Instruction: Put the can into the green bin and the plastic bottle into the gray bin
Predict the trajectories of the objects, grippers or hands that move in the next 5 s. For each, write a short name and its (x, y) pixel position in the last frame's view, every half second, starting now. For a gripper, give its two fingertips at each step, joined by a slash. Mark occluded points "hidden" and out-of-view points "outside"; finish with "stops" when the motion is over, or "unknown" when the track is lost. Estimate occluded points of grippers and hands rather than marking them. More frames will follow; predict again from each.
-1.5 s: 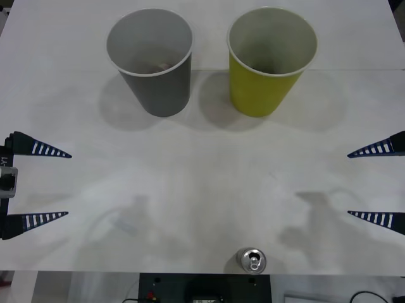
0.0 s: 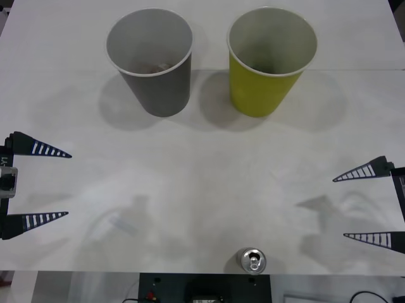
black and green can: (251, 260) (251, 260) (251, 260) (251, 260) (251, 260) (251, 260) (252, 261) (253, 263) (256, 263) (265, 241) (275, 210)
robot's right gripper: (347, 233)/(337, 183) (340, 246)/(327, 197) (323, 257)/(310, 209) (298, 269)/(286, 221) (275, 280)/(264, 232) (258, 285)/(249, 237) (245, 290)/(236, 241) (242, 276)/(238, 255) (242, 267)/(241, 264) (251, 246)/(251, 242) (264, 215)/(264, 212)

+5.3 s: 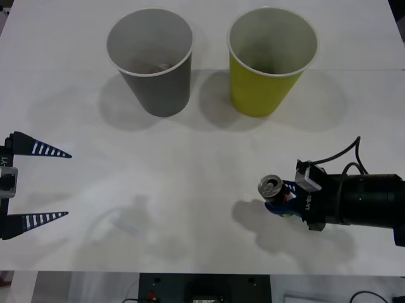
black and green can: (277, 196) (302, 173) (336, 148) (359, 104) (358, 52) (321, 23) (291, 21) (280, 46) (274, 67) (269, 68) (269, 68)
robot's right gripper: (265, 198)/(266, 195) (283, 172)/(285, 170) (319, 152)/(321, 150) (345, 105)/(347, 103) (346, 58)/(348, 56) (308, 25)/(311, 24) (278, 23)/(280, 22) (268, 30)/(289, 9) (284, 25)/outside (308, 55)/(324, 21) (335, 116)/(339, 69)

